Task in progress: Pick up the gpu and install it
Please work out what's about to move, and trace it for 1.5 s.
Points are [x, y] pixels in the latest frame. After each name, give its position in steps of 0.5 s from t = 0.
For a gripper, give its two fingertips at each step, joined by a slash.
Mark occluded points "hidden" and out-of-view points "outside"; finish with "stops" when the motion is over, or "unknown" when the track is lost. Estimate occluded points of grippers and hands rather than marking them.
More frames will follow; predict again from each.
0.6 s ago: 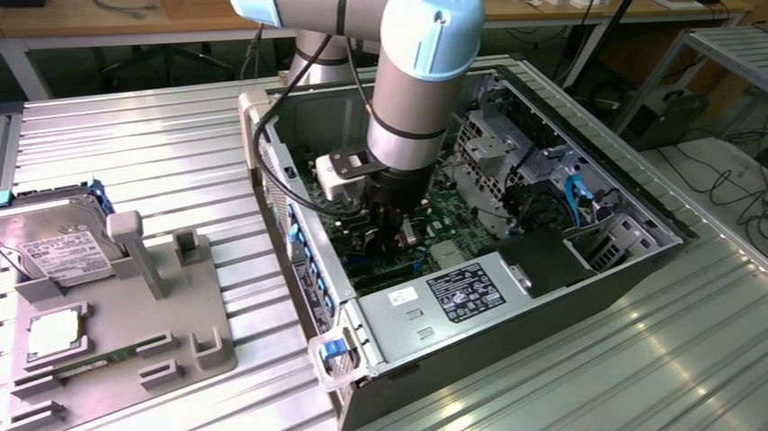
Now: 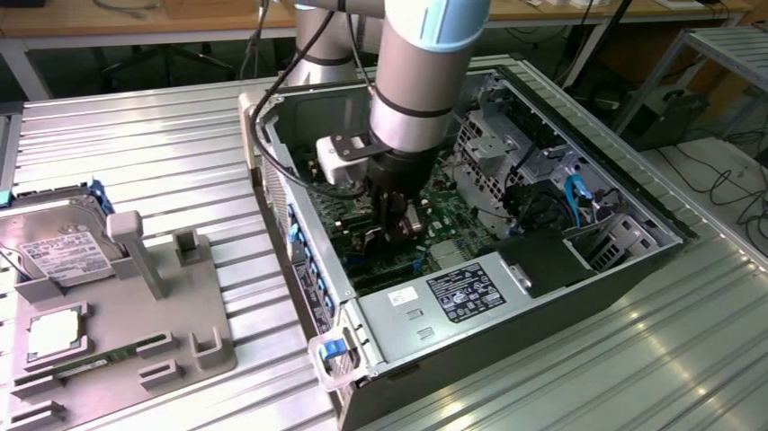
gripper: [379, 227]/[387, 242] [383, 213]/[391, 228] [383, 214]/[390, 227] [386, 219]/[387, 221]

